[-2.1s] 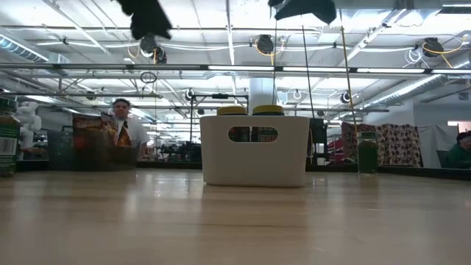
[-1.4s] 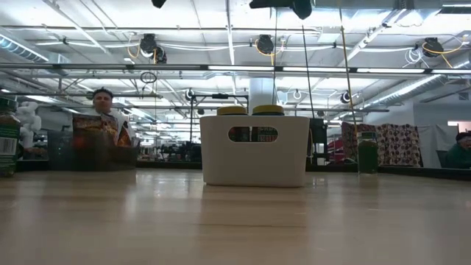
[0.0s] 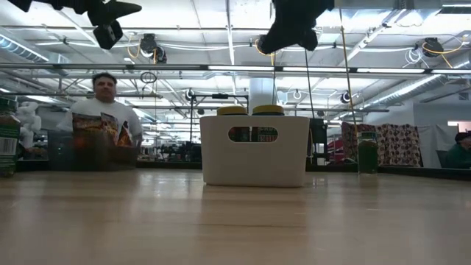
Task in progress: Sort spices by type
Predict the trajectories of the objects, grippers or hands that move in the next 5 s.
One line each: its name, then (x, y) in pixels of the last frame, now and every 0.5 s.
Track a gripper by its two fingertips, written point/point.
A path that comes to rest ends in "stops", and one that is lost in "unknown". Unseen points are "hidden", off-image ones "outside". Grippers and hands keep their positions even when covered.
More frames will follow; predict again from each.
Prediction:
spice jar with green barcode label: (3, 138) (3, 138) (3, 138) (3, 138) (3, 138) (3, 138) (3, 138) (3, 137) (2, 136) (17, 69) hidden
robot's left gripper: (140, 9)/outside (141, 15)/outside (39, 41)/(35, 27) (31, 61)/(5, 43) (15, 95)/outside (21, 104)/outside (19, 114)/outside (13, 118)/outside (10, 117)/outside (29, 61)/outside outside
robot's right gripper: (261, 48)/(263, 50) (259, 52)/(259, 53) (256, 49)/(256, 49) (252, 46)/(252, 46) (252, 46)/(252, 46) (252, 46)/(252, 46) (252, 46)/(252, 46) (253, 47)/(253, 47) (256, 50)/(256, 50) (259, 50)/(259, 50) (247, 33)/(247, 33)

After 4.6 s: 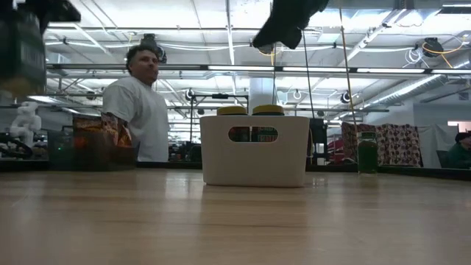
robot's left gripper: (29, 44)/outside outside outside outside outside outside outside outside outside outside (1, 12)/outside
robot's right gripper: (254, 44)/(254, 44) (247, 33)/(247, 33) stops

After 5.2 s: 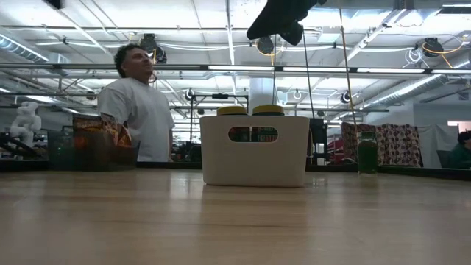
glass jar of red spice with dark lid: (367, 153) (367, 153) (367, 153) (367, 153) (367, 153) (367, 153) (367, 153) (367, 153) (366, 152) (335, 112) (293, 71)
robot's left gripper: (61, 12)/outside (158, 23)/(161, 6) (210, 53)/(216, 42) (235, 64)/(236, 51) (235, 58)/(233, 44) (236, 56)/(234, 41) (237, 56)/(235, 41) (237, 57)/(235, 41) (237, 57)/(235, 41) (234, 48)/(232, 32) (200, 37)/(201, 20)
robot's right gripper: (248, 35)/(248, 35) (269, 72)/(269, 72) (288, 94)/(288, 94) (331, 111)/(338, 111) (344, 116)/(364, 114) (352, 136)/(374, 134) (351, 151)/(373, 150) (358, 151)/(375, 150) (357, 148)/(372, 148) (328, 107)/(341, 109) (288, 62)/(299, 69)

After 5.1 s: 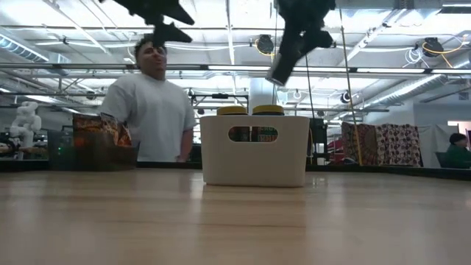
glass jar of red spice with dark lid: (285, 63) (243, 26) (169, 32) (164, 73) (159, 114) (157, 127) (155, 134) (161, 137) (167, 138) stops
robot's left gripper: (191, 39)/(193, 22) (168, 29)/(170, 6) (107, 35)/(94, 11) (88, 15)/outside (95, 16)/outside (101, 20)/outside (104, 19)/outside (104, 19)/outside (104, 19)/outside (101, 19)/outside (128, 11)/outside
robot's right gripper: (282, 54)/(291, 63) (245, 9)/(252, 27) (172, 9)/(189, 37) (124, 76)/(154, 97) (144, 103)/(175, 119) (154, 106)/(182, 123) (142, 96)/(173, 119) (143, 98)/(174, 120) (138, 101)/(170, 118) (140, 77)/(168, 94) (222, 19)/(240, 29)

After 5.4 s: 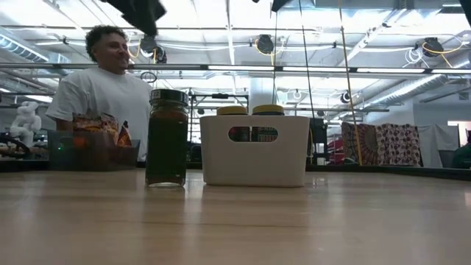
glass jar of red spice with dark lid: (167, 138) (167, 138) (163, 138) (161, 138) (161, 138) (154, 130) (146, 121) hidden hidden hidden hidden
robot's left gripper: (154, 37)/(132, 17) (179, 70)/(152, 54) (186, 105)/(160, 97) (182, 107)/(156, 99) (180, 108)/(154, 100) (180, 111)/(155, 104) (164, 97)/(141, 88) (75, 19)/outside outside outside outside
robot's right gripper: (257, 3)/(274, 10) outside/(275, 2) outside/(274, 2) outside/(273, 5) (261, 0)/(273, 7) (260, 2)/(273, 8) (260, 3)/(273, 9) (260, 10)/(272, 15) stops

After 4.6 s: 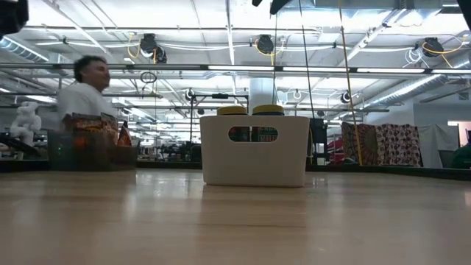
robot's left gripper: outside outside outside outside outside outside outside (78, 46)/(56, 25) (145, 51)/(143, 31) (178, 59)/(189, 41) (196, 74)/(206, 61)
robot's right gripper: (257, 6)/(272, 13) (257, 11)/(272, 16) (257, 12)/(272, 17) (256, 12)/(271, 17) (256, 12)/(271, 17) (256, 12)/(271, 17) (258, 15)/(272, 19) (261, 20)/(272, 24) (268, 30)/(272, 33) (276, 45)/(275, 52) (275, 48)/(277, 57)

